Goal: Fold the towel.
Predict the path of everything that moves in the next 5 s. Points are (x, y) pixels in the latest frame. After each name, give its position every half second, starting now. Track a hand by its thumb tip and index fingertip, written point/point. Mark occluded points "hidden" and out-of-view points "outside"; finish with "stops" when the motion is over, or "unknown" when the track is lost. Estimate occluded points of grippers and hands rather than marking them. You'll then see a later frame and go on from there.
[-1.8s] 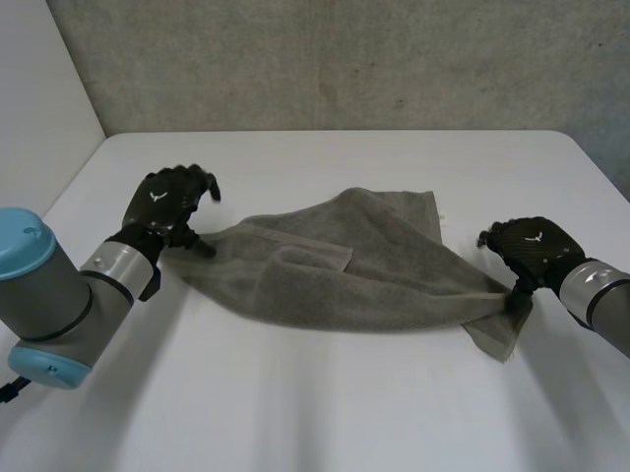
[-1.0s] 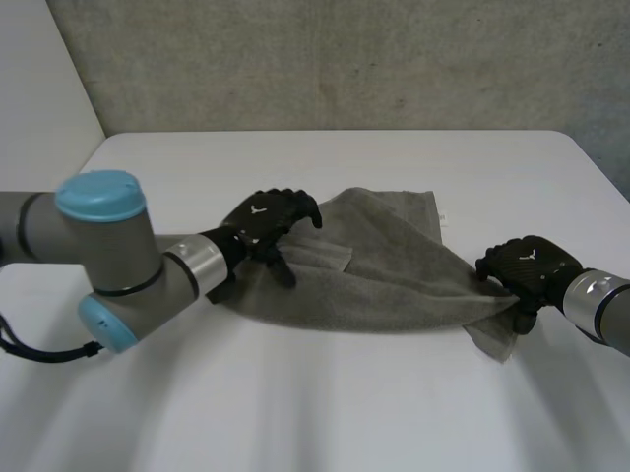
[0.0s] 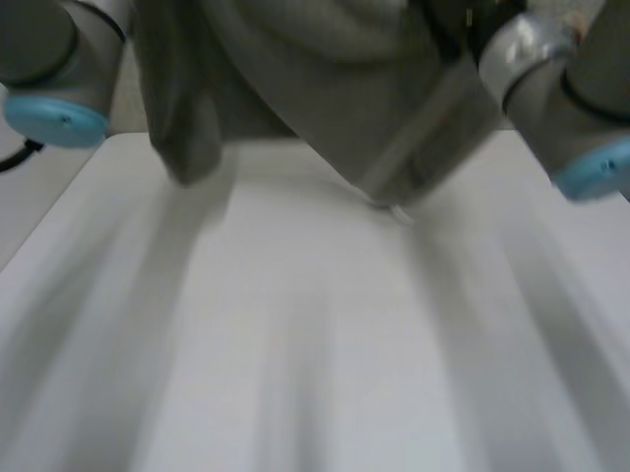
gray towel: (315, 74) (293, 169) (276, 248) (277, 250) (279, 252) (279, 252) (279, 252) (277, 252) (271, 255) (264, 259) (276, 87)
left robot hand: outside outside (159, 259)/(174, 184) (183, 266)/(216, 208) (207, 271)/(242, 234) (203, 272)/(231, 246) (200, 273)/(221, 257) (195, 274)/(209, 263) (159, 273)/(173, 260) (123, 271)/(136, 258) outside
right robot hand: (451, 54)/(429, 20) (420, 185)/(384, 150) (397, 290)/(348, 255) (397, 298)/(348, 261) (397, 308)/(348, 272) (398, 308)/(350, 273) (399, 309)/(350, 273) (400, 310)/(351, 274) (404, 314)/(353, 279) (408, 318)/(355, 284) outside

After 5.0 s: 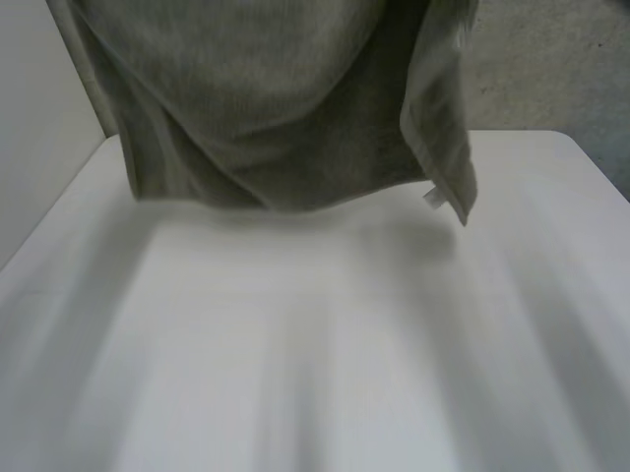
gray towel: (276, 87) (270, 129) (270, 164) (284, 212) (290, 242) (288, 249) (288, 249) (282, 246) (276, 250) stops
left robot hand: outside outside (138, 135)/(153, 123) (141, 208)/(154, 194) (131, 271)/(157, 232) (139, 292)/(176, 231) (172, 305)/(203, 251) (128, 297)/(159, 248) (113, 308)/(150, 258) (123, 326)/(160, 274) (131, 334)/(167, 280)
right robot hand: outside outside (396, 205)/(346, 182) (411, 253)/(362, 230) (424, 300)/(385, 250) (429, 317)/(401, 243) (432, 323)/(406, 253) stops

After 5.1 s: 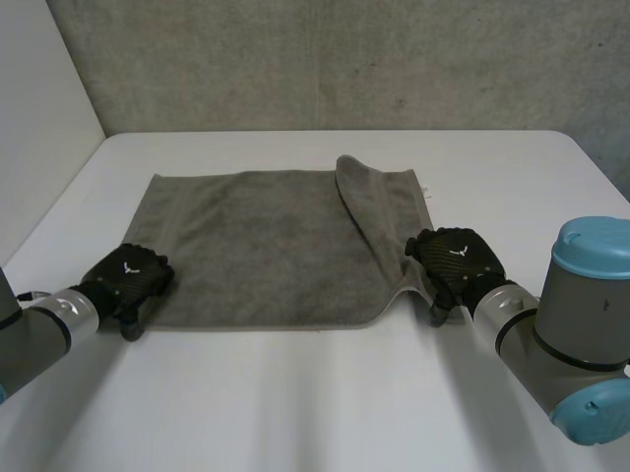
gray towel: (275, 251) (276, 250) (281, 247) (283, 246) (286, 233) (300, 232) (330, 264) (320, 288) (323, 286) (323, 286) (328, 286)
left robot hand: (133, 335)/(167, 281) (134, 313)/(156, 273) (130, 291)/(147, 264) (129, 281)/(144, 259) (121, 268)/(135, 247) (96, 245)/(113, 217) (71, 258)/(88, 228) (133, 242)/(151, 226) (151, 246)/(160, 222) (138, 273)/(157, 213) (145, 298)/(166, 230)
right robot hand: (436, 323)/(408, 253) (435, 323)/(408, 254) (436, 323)/(409, 254) (432, 320)/(407, 269) (452, 264)/(437, 230) (502, 239)/(474, 207) (556, 210)/(517, 177) (474, 234)/(452, 207) (480, 250)/(451, 193) (505, 262)/(469, 197) (532, 340)/(495, 280)

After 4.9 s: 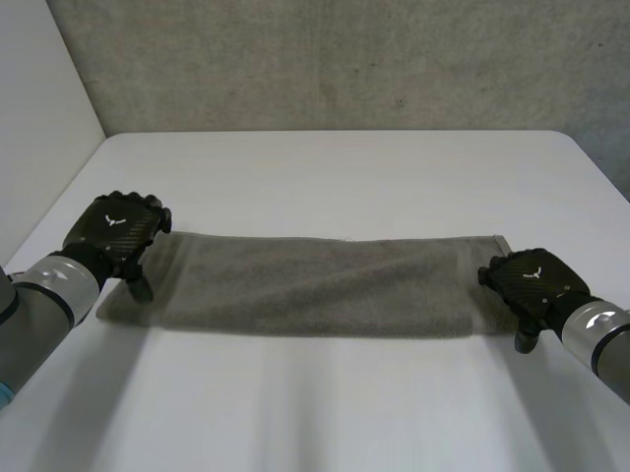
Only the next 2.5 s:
gray towel: (323, 286) (349, 286) (364, 292) (325, 299) (329, 303) (344, 307)
right robot hand: (523, 348)/(482, 281) (570, 308)/(544, 274) (399, 214)/(367, 174) (403, 299)/(355, 243) (429, 322)/(385, 271) (460, 330)/(426, 290)

